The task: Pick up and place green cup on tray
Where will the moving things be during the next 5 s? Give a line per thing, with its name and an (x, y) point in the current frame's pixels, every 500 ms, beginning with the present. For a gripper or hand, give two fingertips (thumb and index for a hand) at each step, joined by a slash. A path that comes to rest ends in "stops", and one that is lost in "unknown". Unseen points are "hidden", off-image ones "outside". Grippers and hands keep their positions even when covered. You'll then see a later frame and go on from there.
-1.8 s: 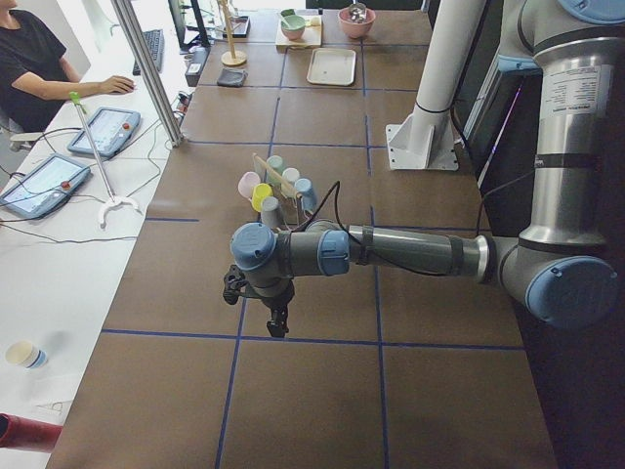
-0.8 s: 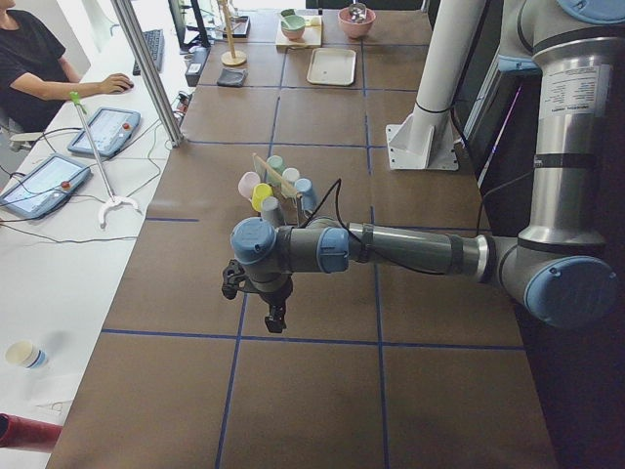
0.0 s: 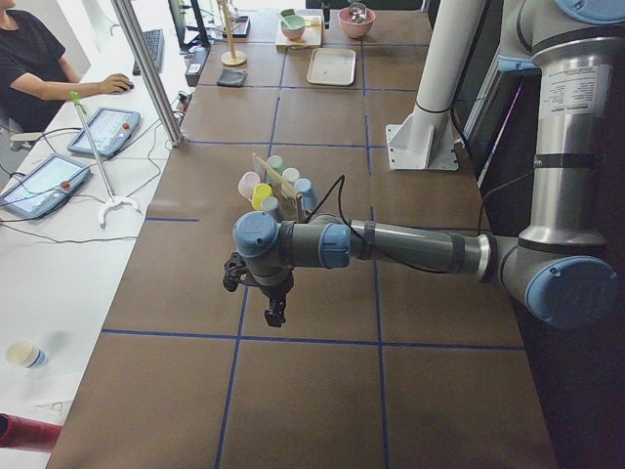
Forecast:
cream rectangular tray: (332, 66) (332, 66) (332, 66) (332, 67) (331, 68) (328, 74) (322, 85) (316, 97) (317, 115) (317, 134) (317, 145)
human hand on the left: (122, 79)/(133, 83) (122, 79)/(132, 83) (121, 78)/(132, 83) (129, 64)/(140, 68) (139, 46)/(150, 47) (140, 46)/(151, 47) (132, 63)/(142, 65) (123, 80)/(134, 84) stops
robot's left gripper: (282, 320)/(290, 287) (279, 318)/(288, 285) (278, 317)/(287, 285) (278, 317)/(287, 285) (278, 317)/(287, 284) (277, 313)/(286, 281) (277, 311)/(286, 279) (276, 309)/(285, 277) (275, 307)/(285, 275) (275, 307)/(285, 274) (273, 301)/(284, 269)
robot's right gripper: (328, 29)/(327, 22) (329, 43)/(329, 36) (332, 51)/(333, 45) (334, 53)/(335, 48) (335, 52)/(335, 51) (332, 52)/(332, 51) (322, 59)/(322, 59) (315, 82)/(315, 81) (317, 110)/(318, 109) (320, 116)/(320, 116) (320, 116)/(321, 111)

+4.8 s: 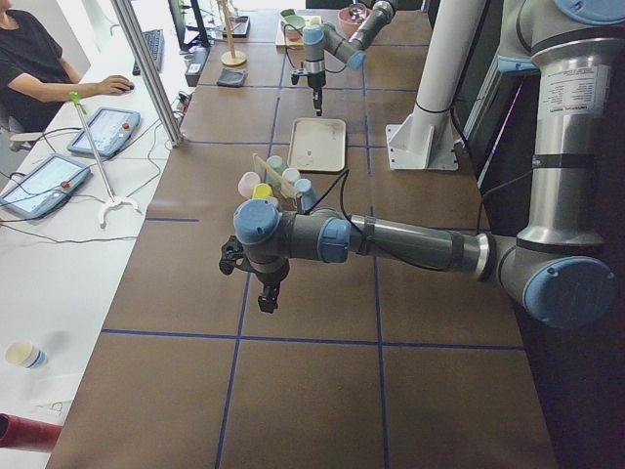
human hand on the left: (123, 80)/(134, 84) (123, 80)/(134, 84) (121, 79)/(131, 83) (114, 76)/(123, 81) (108, 72)/(115, 78) outside outside outside outside outside outside
robot's left gripper: (274, 306)/(284, 273) (271, 273)/(285, 245) (268, 196)/(290, 177) (268, 145)/(292, 133) (283, 140)/(307, 142) (282, 134)/(303, 147) (277, 135)/(294, 152) (277, 143)/(293, 158) (275, 152)/(291, 167) (274, 155)/(289, 170) (273, 156)/(287, 173)
robot's right gripper: (321, 117)/(321, 115) (315, 101)/(317, 95) (307, 77)/(309, 70) (306, 66)/(307, 59) (308, 55)/(309, 49) (312, 53)/(313, 47) (316, 53)/(317, 47) stops

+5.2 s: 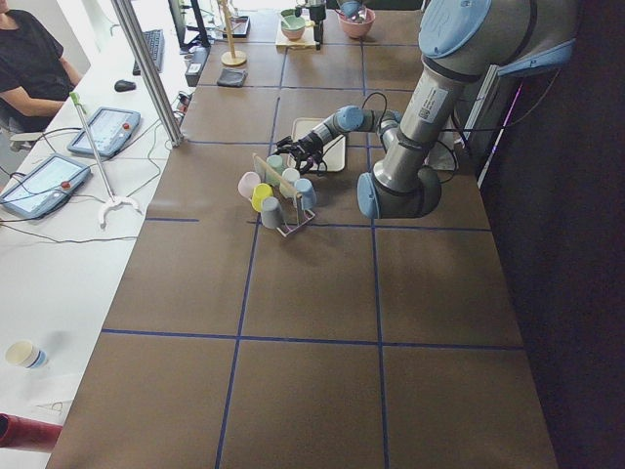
green cup: (274, 168) (275, 167) (275, 166) (275, 163) (275, 156) (279, 142) (289, 127) (298, 120) (302, 122) (306, 124) (309, 126)
robot's left gripper: (271, 161)/(285, 177) (270, 165)/(283, 181) (269, 167)/(283, 182) (267, 166)/(278, 179) (267, 158)/(279, 173) (270, 140)/(281, 156) (280, 122)/(294, 138) (288, 111)/(299, 113) (286, 113)/(295, 104) (296, 123)/(304, 112) (304, 135)/(311, 124)

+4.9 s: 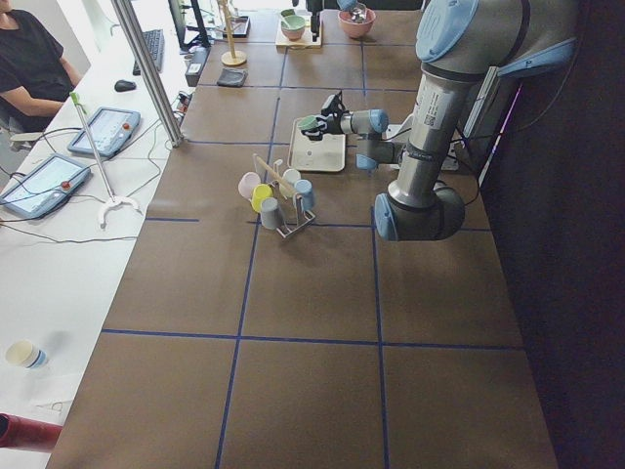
robot's left gripper: (303, 132)/(310, 121) (308, 137)/(315, 126) (308, 133)/(315, 122) (308, 133)/(315, 121) (308, 133)/(316, 121) (308, 134)/(316, 121) (307, 123)/(318, 109) (296, 104)/(308, 91) (262, 109)/(275, 98) (230, 139)/(245, 126) (226, 213)/(240, 192)
robot's right gripper: (316, 43)/(318, 38) (316, 43)/(318, 38) (316, 43)/(318, 38) (316, 43)/(318, 38) (316, 42)/(318, 38) (316, 42)/(318, 38) (317, 42)/(319, 38) (315, 39)/(317, 34) (310, 31)/(313, 26) stops

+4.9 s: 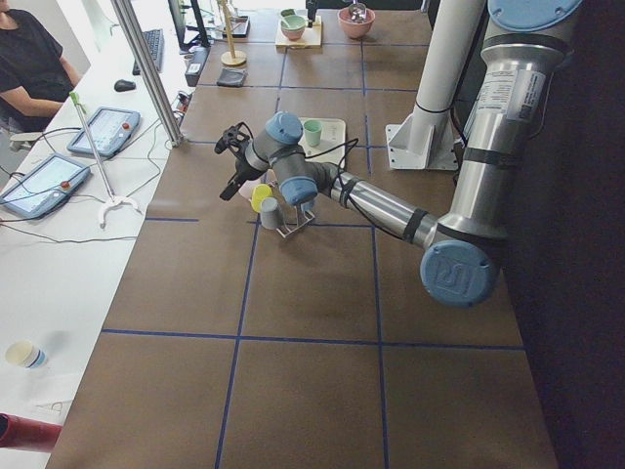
robot's left gripper: (223, 198)/(238, 178) (235, 285)/(249, 256) (259, 342)/(271, 308) (284, 346)/(291, 310) (300, 330)/(301, 295) (303, 332)/(305, 297) (300, 329)/(302, 294) (295, 328)/(299, 292) stops
robot's right gripper: (311, 29)/(313, 23) (313, 24)/(314, 17) (320, 19)/(320, 12) (324, 12)/(322, 4) stops

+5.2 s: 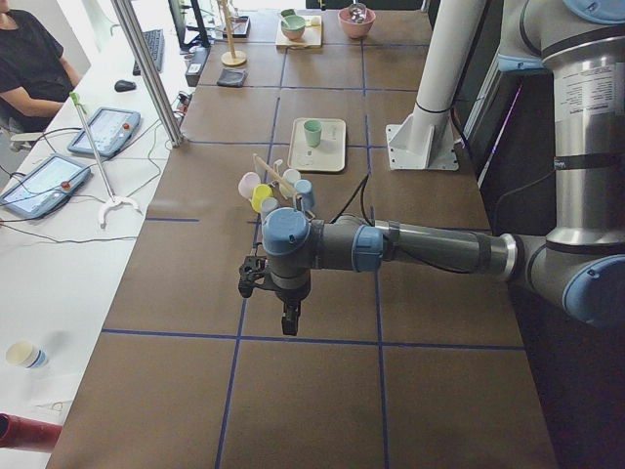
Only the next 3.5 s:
robot's left gripper: (293, 330)/(298, 295) (296, 325)/(301, 290) (298, 320)/(302, 285) (302, 323)/(306, 288) (303, 317)/(308, 283) (312, 322)/(315, 287) (312, 328)/(315, 293) (310, 331)/(315, 297)

